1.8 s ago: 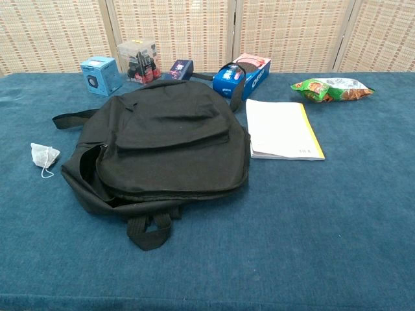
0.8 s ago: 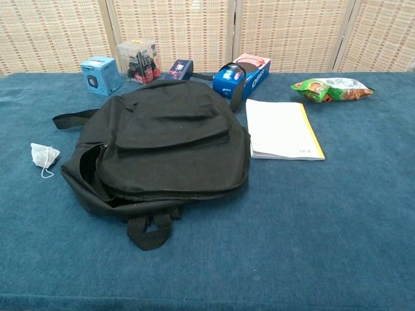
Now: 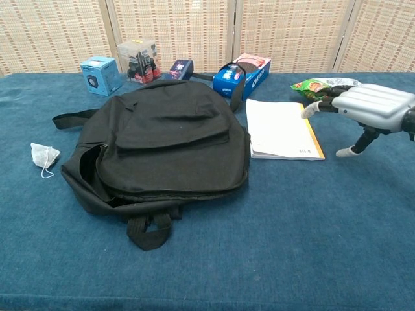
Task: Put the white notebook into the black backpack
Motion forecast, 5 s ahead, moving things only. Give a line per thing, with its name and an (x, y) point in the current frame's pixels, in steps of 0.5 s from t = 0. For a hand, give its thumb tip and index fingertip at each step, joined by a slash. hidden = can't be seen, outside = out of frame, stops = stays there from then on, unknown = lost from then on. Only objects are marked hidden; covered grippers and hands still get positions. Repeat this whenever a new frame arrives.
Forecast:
white notebook: (282, 130) (281, 129) (279, 128) (274, 126) (267, 122) (262, 118) (258, 116) (257, 114) (266, 108) (286, 82) (323, 36)
right robot hand: (338, 154)/(303, 116) (328, 158)/(294, 122) (321, 160)/(287, 125) (315, 159)/(283, 126) (305, 147)/(281, 127) (295, 134)/(276, 123) (284, 131)/(266, 111) (281, 128)/(276, 117) (289, 114)/(289, 106) (315, 73)/(317, 63) outside

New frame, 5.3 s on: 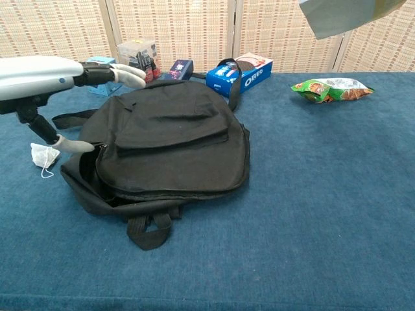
white notebook: (350, 3) (359, 14) (357, 22) (358, 20) (348, 14) (302, 6) (226, 25) (168, 91) (154, 148) (158, 158) (158, 153)
black backpack: (160, 149) (160, 149) (160, 149) (160, 149) (160, 147) (161, 140) (160, 136) stops
left robot hand: (92, 148)/(143, 86) (124, 184)/(177, 132) (132, 200)/(182, 152) (141, 180)/(168, 147) (137, 143)/(140, 129) (130, 103)/(132, 85) (133, 90)/(133, 74) (134, 87)/(134, 72) (133, 86)/(132, 71) (130, 86)/(130, 71) (129, 86)/(129, 71)
right robot hand: outside outside (405, 0)/(405, 0) outside outside outside outside (215, 71)/(219, 49) (192, 139)/(193, 127) (194, 156)/(193, 144) (193, 155)/(191, 144)

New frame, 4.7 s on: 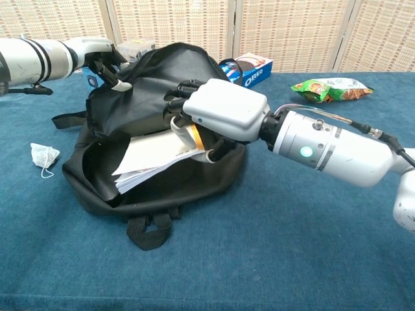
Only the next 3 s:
white notebook: (158, 155) (158, 152) (165, 150) (169, 150) (170, 151) hidden hidden
black backpack: (159, 135) (158, 134) (158, 133) (158, 134) (159, 138) (158, 146) (158, 148)
left robot hand: (130, 86)/(130, 71) (128, 86)/(128, 71) (125, 85)/(125, 70) (126, 87)/(126, 72) (121, 102)/(126, 78) (68, 91)/(82, 66) outside
right robot hand: (193, 157)/(191, 144) (193, 154)/(191, 144) (201, 150)/(198, 141) (217, 159)/(169, 104) (284, 127)/(235, 55) (363, 110)/(319, 28) outside

